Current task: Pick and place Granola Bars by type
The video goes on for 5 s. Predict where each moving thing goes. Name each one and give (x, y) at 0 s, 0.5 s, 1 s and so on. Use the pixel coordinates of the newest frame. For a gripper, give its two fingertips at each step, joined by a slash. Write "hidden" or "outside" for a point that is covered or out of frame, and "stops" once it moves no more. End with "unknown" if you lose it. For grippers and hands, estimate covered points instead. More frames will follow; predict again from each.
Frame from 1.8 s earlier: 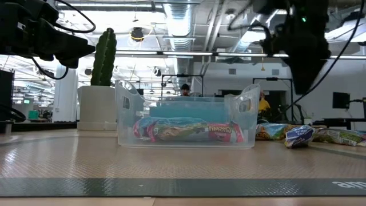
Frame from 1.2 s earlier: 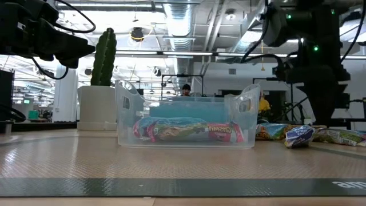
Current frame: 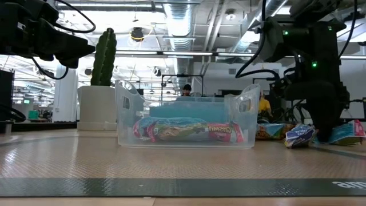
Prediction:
light blue and red granola bar: (332, 133) (296, 101) (258, 73) (214, 45) (201, 55) (200, 83) (199, 111) (199, 128) stops
robot's right gripper: (324, 141)/(324, 141) (289, 106)/(289, 106) (246, 69)/(246, 70) (208, 47)/(208, 47) (199, 59)/(199, 59) (200, 96)/(199, 95) (202, 96)/(200, 96) (206, 85)/(204, 84) (264, 58)/(265, 58) (312, 97)/(302, 98) (305, 119)/(289, 116)

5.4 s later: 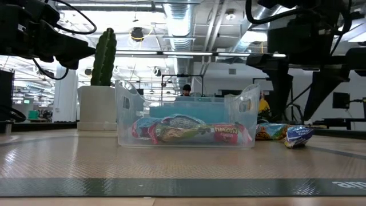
dark blue oatmeal raisin bar: (299, 136) (295, 135) (291, 134) (260, 102) (224, 53) (203, 48) (204, 50) (198, 61) (190, 78) (187, 94) hidden
robot's right gripper: (303, 120)/(281, 115) (312, 139)/(285, 133) (301, 140)/(293, 138) (278, 106)/(274, 105) (220, 53)/(219, 53) (195, 46)/(196, 46) (199, 46)/(200, 46) (194, 62)/(195, 62) (184, 79)/(184, 79) (184, 98)/(184, 98) (185, 98)/(185, 98)

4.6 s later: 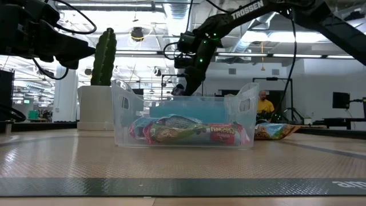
orange and blue granola bar: (271, 132) (271, 132) (271, 132) (271, 132) (271, 132) (271, 132) (271, 132) (271, 132) (270, 129) (260, 100) (226, 85)
robot's right gripper: (184, 98)/(184, 98) (185, 98)/(185, 98) (192, 77)/(194, 79) (235, 64)/(236, 66) (285, 89)/(279, 90) (281, 113)/(271, 110) (274, 131)/(263, 126) (273, 138)/(266, 135) (266, 134)/(265, 134) (256, 104)/(256, 104) (223, 81)/(224, 80)

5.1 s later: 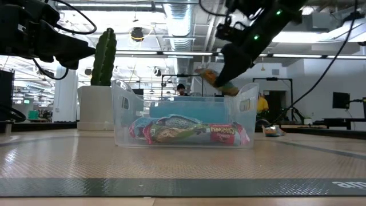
orange and blue granola bar: (218, 82) (203, 87) (191, 91) hidden hidden hidden hidden hidden hidden hidden hidden
robot's right gripper: (216, 84)/(216, 84) (194, 92)/(194, 92) (193, 93)/(193, 93) (193, 94)/(193, 92) (231, 94)/(231, 90) (275, 104)/(267, 99) (274, 114)/(261, 109) (281, 128)/(267, 124) (279, 135)/(267, 132) (272, 134)/(270, 133) (268, 130)/(267, 130)

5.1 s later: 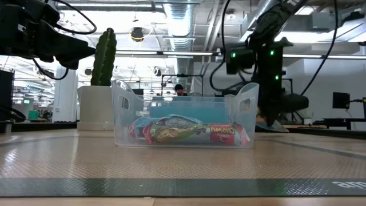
orange and blue granola bar: (270, 124) (267, 96) (250, 75) (211, 67) (187, 81) (184, 95) hidden hidden hidden hidden hidden
robot's right gripper: (268, 126)/(266, 125) (264, 94)/(263, 93) (252, 67)/(252, 66) (209, 61)/(209, 61) (179, 77)/(179, 76) (187, 100)/(187, 99) (186, 100)/(185, 98) (197, 83)/(197, 82) (232, 84)/(233, 86) (259, 92)/(255, 96) (277, 94)/(272, 99)

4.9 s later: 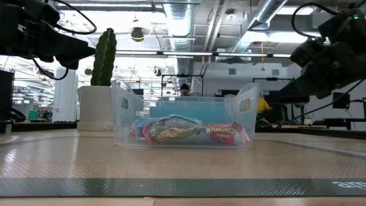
robot's right gripper: (275, 95)/(271, 99) (281, 76)/(274, 81) (296, 73)/(289, 78) (289, 71)/(284, 76) stops

